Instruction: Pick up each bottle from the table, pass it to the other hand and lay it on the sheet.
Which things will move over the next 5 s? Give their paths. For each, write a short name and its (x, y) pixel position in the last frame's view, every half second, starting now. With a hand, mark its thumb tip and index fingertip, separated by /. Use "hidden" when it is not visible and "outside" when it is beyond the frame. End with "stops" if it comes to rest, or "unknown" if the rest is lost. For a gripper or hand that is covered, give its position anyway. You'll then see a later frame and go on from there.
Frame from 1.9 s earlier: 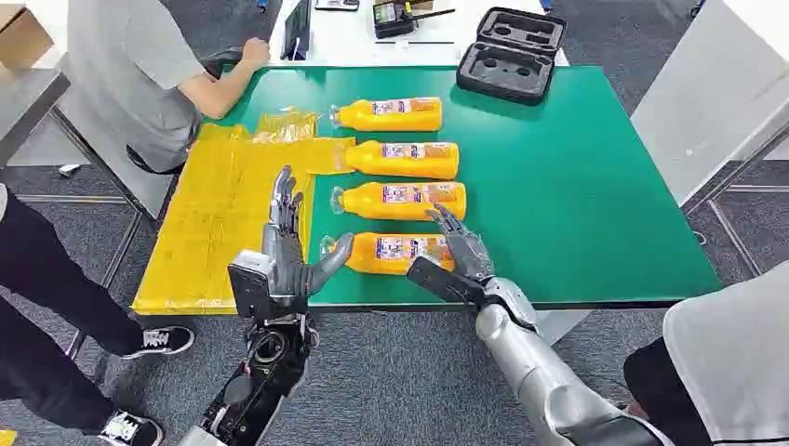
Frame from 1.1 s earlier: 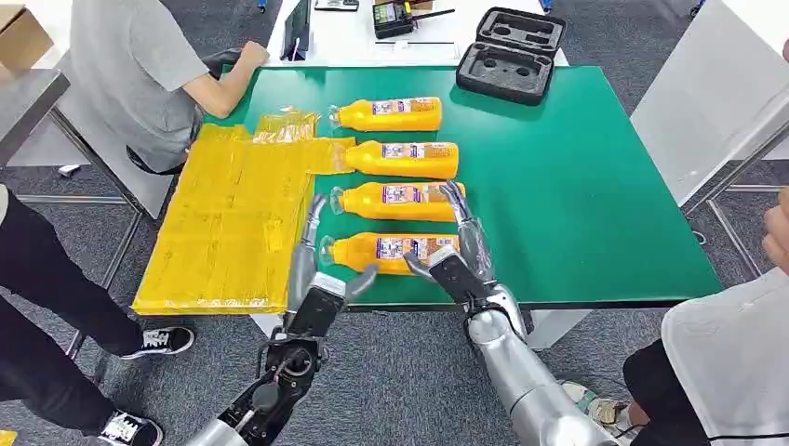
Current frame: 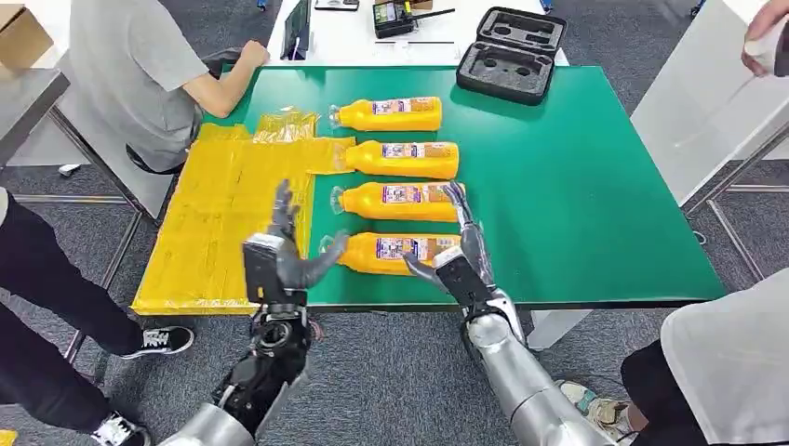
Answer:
left robot hand: (345, 234)/(287, 181) (313, 218)/(248, 176) (302, 212)/(234, 172) (306, 212)/(238, 170) (311, 214)/(243, 170) (311, 214)/(243, 170) (310, 214)/(242, 170) (309, 213)/(242, 170) (313, 209)/(246, 165) stops
right robot hand: (404, 256)/(449, 184) (419, 261)/(450, 197) (422, 264)/(445, 202) (417, 266)/(438, 202) (413, 270)/(424, 211) (413, 270)/(423, 209) (421, 277)/(428, 214) (429, 285)/(433, 218) (433, 285)/(436, 223) (435, 285)/(439, 230) (435, 281)/(440, 230)
operator's left hand: (777, 64)/(747, 39) (770, 68)/(725, 52) (766, 79)/(713, 68) (764, 96)/(708, 87) (755, 102)/(698, 96) (725, 103)/(674, 97) (710, 112)/(663, 104) (695, 121)/(651, 111) (691, 118)/(649, 110) (684, 115)/(646, 110) (720, 67)/(676, 81)

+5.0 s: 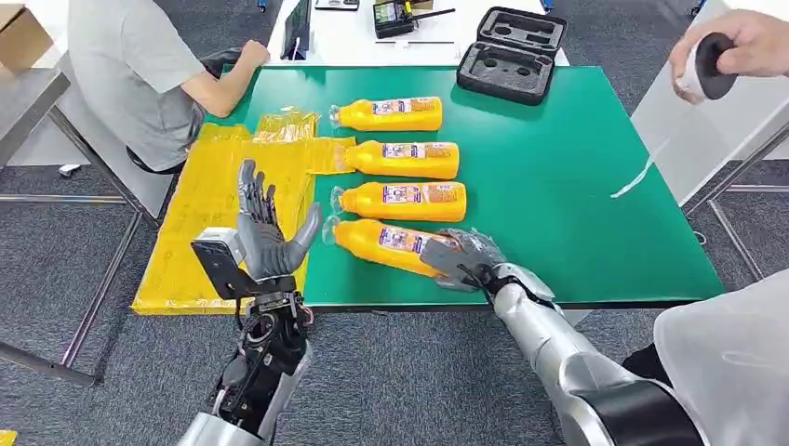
orange juice bottle: (396, 248) (408, 207) (391, 214) (374, 220) (360, 228) (346, 235) (339, 238) (339, 237) (353, 223) (359, 217) (361, 217)
left robot hand: (317, 206)/(249, 161) (316, 208)/(245, 165) (333, 224)/(274, 177) (350, 241)/(302, 189) (358, 244)/(316, 190) (363, 245)/(326, 189) (365, 246)/(332, 188) (367, 248)/(334, 187) (344, 244)/(324, 203) (308, 235)/(322, 213) (302, 233)/(322, 214)
right robot hand: (435, 281)/(440, 230) (434, 257)/(454, 212) (417, 264)/(435, 216) (400, 271)/(416, 220) (390, 279)/(402, 225) (382, 287)/(391, 231) (377, 291)/(385, 233) (379, 290)/(385, 231) (391, 274)/(398, 217) (394, 270)/(404, 214) (394, 270)/(405, 214)
operator's left hand: (720, 67)/(676, 81) (752, 59)/(719, 89) (759, 85)/(727, 103) (765, 112)/(734, 118) (772, 118)/(746, 118) (779, 120)/(758, 115) (777, 105)/(754, 102) (768, 84)/(737, 90) (758, 77)/(723, 97) (763, 88)/(728, 104) (767, 92)/(734, 103)

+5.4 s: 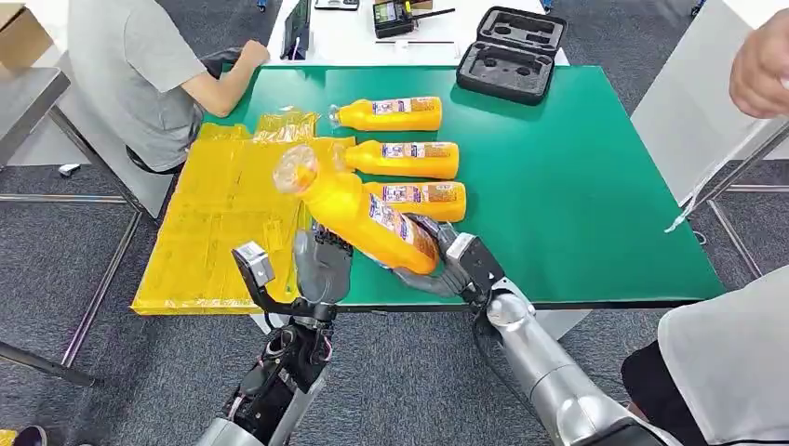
orange juice bottle: (361, 217) (366, 208) (369, 206) (370, 202) (374, 201) (384, 206) (374, 213) (366, 218) (358, 223) (347, 233) (348, 240)
left robot hand: (303, 233)/(323, 214) (362, 248)/(333, 207) (388, 255)/(337, 201) (387, 256)/(337, 194) (387, 257)/(339, 187) (389, 257)/(348, 180) (386, 255)/(342, 180) (383, 253)/(337, 180) (381, 252)/(329, 182) (376, 253)/(323, 185) (372, 257)/(328, 189)
right robot hand: (394, 270)/(406, 214) (391, 270)/(408, 214) (391, 269)/(411, 214) (388, 270)/(407, 214) (384, 274)/(404, 216) (375, 285)/(401, 227) (367, 289)/(395, 232) (361, 292)/(390, 236) (356, 295)/(385, 238) (359, 298)/(381, 240) (377, 296)/(388, 234)
operator's left hand: (769, 94)/(737, 101) (771, 101)/(740, 106) (769, 111)/(738, 116) (768, 126)/(736, 132) (769, 138)/(738, 144) (777, 140)/(751, 143) outside outside outside outside outside

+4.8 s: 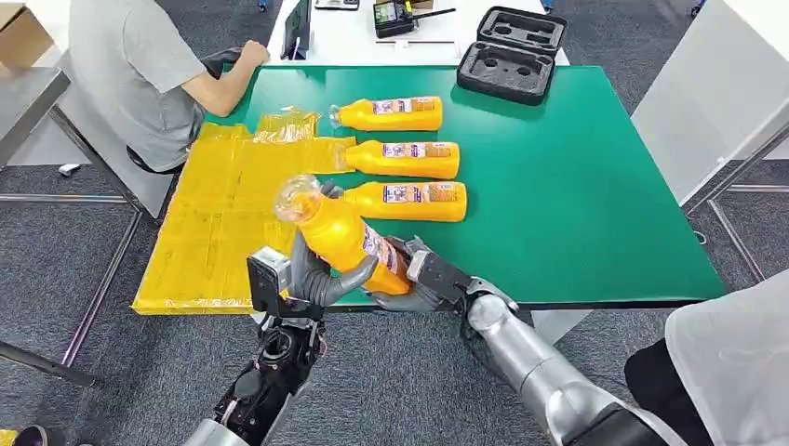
orange juice bottle: (346, 239) (350, 241) (353, 243) (353, 243) (351, 241) (333, 229) (298, 205) (278, 187) (269, 180) (254, 192) (239, 213)
left robot hand: (374, 257)/(330, 185) (370, 257)/(325, 194) (366, 257)/(320, 204) (362, 254)/(316, 208) (358, 253)/(313, 206) (346, 239)/(306, 192) (318, 211)/(276, 169) (298, 205)/(271, 152) (287, 208)/(278, 147) (277, 215)/(267, 158) (267, 233)/(260, 179)
right robot hand: (374, 297)/(386, 238) (382, 295)/(391, 227) (390, 293)/(396, 217) (394, 290)/(401, 208) (394, 288)/(402, 205) (398, 286)/(409, 207) (404, 288)/(418, 212) (404, 289)/(420, 214) (400, 288)/(416, 213) (396, 289)/(412, 214) (392, 291)/(407, 216)
operator's left hand: outside outside outside (786, 58)/(775, 58) (785, 60)/(772, 60) (785, 65)/(772, 65) outside outside outside outside (748, 339)/(729, 306)

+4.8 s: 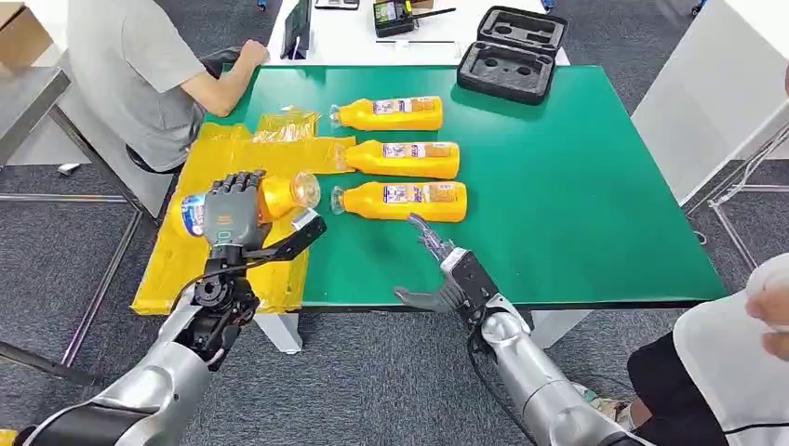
orange juice bottle: (244, 207) (236, 222) (244, 236) (245, 244) (243, 249) (250, 257) (257, 262) stops
left robot hand: (270, 227)/(261, 172) (266, 242)/(261, 189) (278, 258)/(277, 211) (281, 265)/(281, 222) (281, 269)/(281, 226) (288, 271)/(282, 228) (299, 268)/(287, 221) (313, 261)/(295, 207) (340, 253)/(319, 192) (348, 243)/(316, 178) (325, 249)/(262, 185)
right robot hand: (394, 291)/(409, 216) (388, 292)/(403, 217) (382, 294)/(397, 219) (381, 294)/(396, 219) (382, 293)/(398, 219) (384, 297)/(401, 223) (386, 299)/(404, 226) (388, 300)/(405, 227) (395, 304)/(415, 231) (411, 300)/(441, 227) (459, 273)/(520, 204)
operator's left hand: (767, 340)/(750, 307) (722, 328)/(699, 303) (683, 283)/(654, 295) (654, 260)/(625, 281) (631, 250)/(603, 272) (626, 246)/(601, 258) (665, 237)/(644, 220) (730, 225)/(713, 166) outside outside outside

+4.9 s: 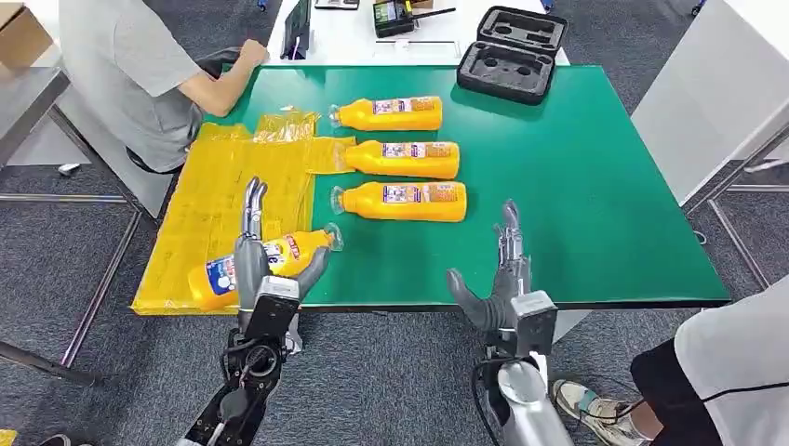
orange juice bottle: (260, 265) (260, 265) (260, 265) (260, 265) (260, 265) (255, 253) (248, 188) (249, 118) stops
orange juice bottle: (403, 201) (403, 201) (411, 221) (420, 242) (428, 262) stops
left robot hand: (324, 249)/(263, 184) (329, 251)/(258, 191) (317, 257)/(264, 196) (305, 263)/(271, 202) (293, 269)/(277, 207) (298, 270)/(283, 216) (327, 273)/(297, 219) (374, 277)/(317, 207) (383, 282)/(320, 208) (392, 290)/(330, 210) (399, 296)/(338, 212)
right robot hand: (451, 271)/(510, 201) (491, 281)/(560, 217) (503, 288)/(558, 224) (515, 296)/(556, 231) (528, 303)/(554, 238) (531, 303)/(560, 239) (523, 288)/(559, 225) (505, 255)/(546, 195) (502, 253)/(542, 193) (466, 257)/(496, 200) (438, 261)/(459, 205)
seated person's right hand: (255, 46)/(268, 53) (261, 94)/(275, 101) (295, 144)/(308, 153) (329, 194)/(341, 205) (362, 244)/(375, 257) (301, 226)/(307, 245) (254, 173)/(268, 189) (247, 60)/(261, 69) (231, 43)/(243, 54) (228, 45)/(239, 54) (226, 47)/(235, 54)
operator's left hand: outside outside outside outside outside outside outside outside (787, 44)/(771, 33) (787, 62)/(767, 50) (787, 76)/(764, 63)

